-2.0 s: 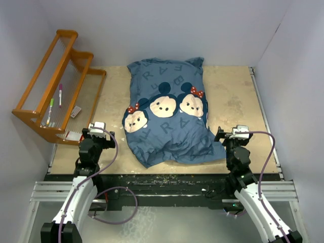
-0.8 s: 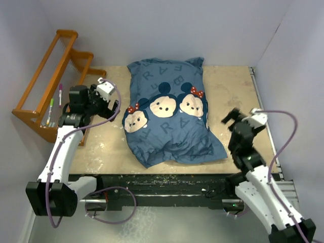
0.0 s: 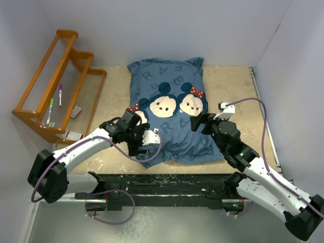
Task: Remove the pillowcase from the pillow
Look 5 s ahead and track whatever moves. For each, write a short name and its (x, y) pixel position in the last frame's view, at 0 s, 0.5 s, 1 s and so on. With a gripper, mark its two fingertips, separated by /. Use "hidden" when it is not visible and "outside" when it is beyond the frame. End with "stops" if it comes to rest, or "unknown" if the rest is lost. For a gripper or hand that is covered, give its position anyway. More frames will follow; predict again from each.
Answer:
blue cartoon pillowcase: (170, 114) (170, 112) (162, 107) (156, 108) (150, 107) (140, 104) (141, 103) (143, 101) (142, 98) (143, 93) (146, 93)
robot's left gripper: (143, 137)/(142, 154) (142, 135)/(142, 135) (130, 96)/(130, 96) (128, 95)/(128, 95) (106, 71)/(120, 98) (114, 85)/(119, 109) (116, 83)/(116, 84) (118, 64)/(118, 64) (122, 56)/(122, 56) (122, 60)/(122, 60) (120, 66)/(120, 66)
robot's right gripper: (192, 116)/(209, 117) (175, 130)/(193, 124) (160, 140)/(176, 125) (163, 111)/(172, 101) (157, 79)/(157, 78) (145, 89)/(145, 89) (143, 89)/(144, 88) (139, 92)/(149, 83) (156, 94)/(171, 72) (144, 82)/(150, 75) (159, 64)/(159, 64)

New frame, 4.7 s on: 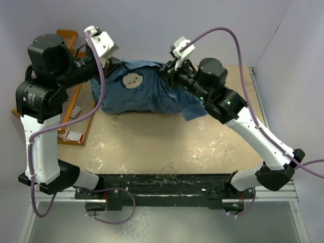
blue cartoon pillowcase: (145, 90) (147, 95) (148, 98) (147, 89) (143, 74) (139, 87) (138, 84) (163, 72) (186, 88) (155, 125) (147, 120)
robot's left gripper: (122, 62)/(122, 62) (120, 66)/(120, 66) (126, 97)/(131, 118) (133, 103)/(133, 103) (120, 45)/(120, 45) (116, 56)/(116, 57) (106, 55)/(107, 55) (107, 71)/(119, 86) (110, 76)/(124, 99) (127, 96)/(138, 111) (139, 92)/(146, 100)
robot's right gripper: (156, 69)/(159, 66) (158, 65)/(158, 65) (150, 67)/(150, 67) (148, 72)/(159, 65) (188, 91)/(204, 84) (175, 100)/(188, 90) (148, 111)/(149, 109) (196, 34)/(196, 34) (157, 88)/(157, 88) (147, 99)/(147, 99) (146, 88)/(146, 88)

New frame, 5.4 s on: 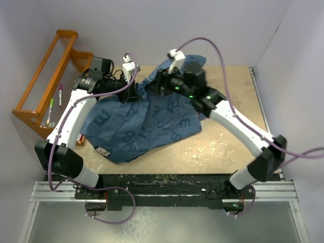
blue cartoon pillowcase: (144, 115) (143, 112) (142, 113) (141, 113) (139, 111) (137, 109) (134, 108) (131, 110) (132, 108) (163, 77) (158, 101)
robot's left gripper: (142, 99)/(142, 99) (138, 99)/(138, 100) (136, 99)/(136, 100) (135, 99)/(136, 100) (134, 97)/(135, 98) (134, 95)/(134, 96) (134, 97)/(134, 98) (134, 98)/(134, 99) (134, 98)/(134, 99) (126, 75)/(134, 93) (133, 77)/(142, 98)
robot's right gripper: (147, 85)/(157, 81) (201, 88)/(207, 88) (191, 119)/(196, 120) (187, 115)/(191, 116) (194, 119)/(196, 120) (181, 114)/(186, 113) (184, 103)/(193, 96) (172, 108)/(180, 99) (169, 96)/(169, 96) (186, 57)/(186, 57) (153, 75)/(153, 74)

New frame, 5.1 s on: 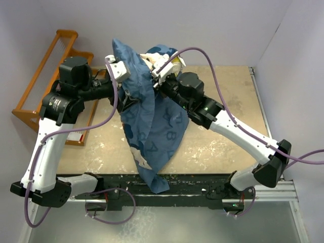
blue cartoon pillowcase: (154, 109) (164, 102) (159, 99) (159, 100) (161, 91) (171, 87) (158, 104) (160, 119) (159, 124) (158, 127) (158, 127)
cream and yellow pillow: (160, 104) (171, 99) (167, 97) (165, 98) (168, 92) (177, 89) (165, 100) (165, 113) (163, 117) (162, 119) (162, 119)
robot's left gripper: (133, 81)/(141, 100) (111, 58)/(127, 78) (132, 49)/(143, 72) (137, 61)/(138, 62) (103, 58)/(108, 62) (128, 59)/(140, 82) (148, 68)/(152, 91) (149, 82)/(149, 82) (141, 87)/(141, 87) stops
robot's right gripper: (151, 79)/(152, 78) (171, 66)/(171, 66) (164, 64)/(164, 64) (163, 62)/(163, 61) (184, 55)/(185, 55) (183, 58)/(183, 58) (159, 75)/(159, 74) (161, 83)/(163, 81) (194, 67)/(206, 67) (176, 75)/(189, 71) (173, 78)/(182, 67)

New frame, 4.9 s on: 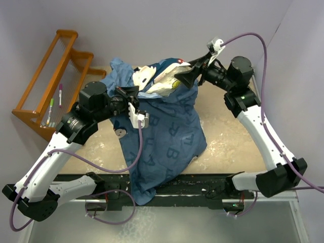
blue cartoon pillowcase: (158, 127) (158, 127) (158, 127) (157, 125) (156, 122) (156, 112) (157, 95) (157, 98) (157, 101) (157, 103) (156, 106)
cream and yellow pillow: (162, 119) (162, 119) (162, 119) (160, 116) (159, 112) (159, 102) (159, 90) (158, 94) (158, 98) (157, 100) (156, 102)
robot's left gripper: (140, 89)/(140, 89) (140, 88)/(140, 88) (140, 89)/(140, 89) (140, 88)/(140, 88) (139, 87)/(139, 87) (133, 50)/(141, 77) (138, 40)/(148, 65) (142, 58)/(144, 62) (137, 54)/(146, 77) (142, 67)/(144, 73) (140, 69)/(142, 73)
robot's right gripper: (175, 74)/(186, 63) (181, 80)/(192, 69) (176, 83)/(185, 73) (170, 74)/(179, 66) (164, 74)/(167, 67) (168, 61)/(168, 60) (166, 46)/(166, 46) (161, 62)/(161, 62) (163, 67)/(163, 67) (160, 71)/(161, 71) (160, 73)/(160, 73)

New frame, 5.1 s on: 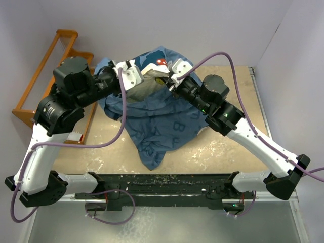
blue cartoon pillowcase: (156, 106) (156, 106) (153, 110) (148, 117) (146, 125) (147, 130) (142, 129) (135, 127) (146, 109) (154, 115) (157, 134)
cream and yellow pillow: (156, 103) (156, 103) (153, 106) (147, 113) (146, 119) (149, 122) (143, 118) (135, 113) (146, 96) (155, 102) (159, 119)
robot's left gripper: (136, 68)/(137, 71) (138, 75)/(142, 85) (137, 75)/(137, 75) (132, 53)/(132, 53) (139, 61)/(139, 61) (113, 52)/(129, 72) (121, 58)/(132, 85) (126, 59)/(131, 72) (126, 55)/(134, 73) (135, 67)/(135, 67) (141, 86)/(141, 86)
robot's right gripper: (160, 74)/(160, 74) (159, 75)/(159, 75) (159, 76)/(159, 76) (150, 83)/(150, 83) (146, 97)/(146, 97) (160, 87)/(160, 87) (139, 78)/(139, 78) (137, 66)/(137, 66) (156, 45)/(156, 45) (165, 66)/(173, 60) (164, 62)/(178, 42)

